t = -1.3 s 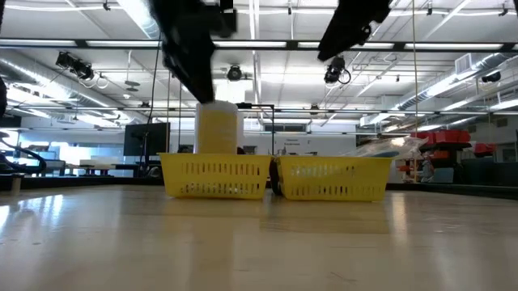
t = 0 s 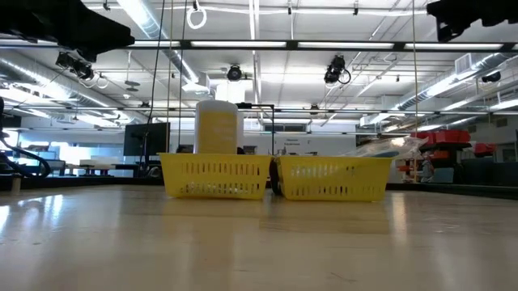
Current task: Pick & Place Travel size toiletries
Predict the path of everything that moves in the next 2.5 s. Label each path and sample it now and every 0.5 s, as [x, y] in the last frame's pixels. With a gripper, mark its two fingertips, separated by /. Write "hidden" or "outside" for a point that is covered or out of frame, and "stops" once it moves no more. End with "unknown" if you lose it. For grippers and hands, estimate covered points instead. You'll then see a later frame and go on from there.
robot's left gripper: [136, 38]/[132, 31] [132, 43]/[129, 37] [134, 47]/[131, 41] [139, 60]/[137, 55] [141, 66]/[139, 62] [141, 75]/[139, 71]
robot's right gripper: outside/[425, 9] outside outside/[441, 2] [427, 40]/[417, 46] [425, 52]/[415, 57] [425, 52]/[415, 57]

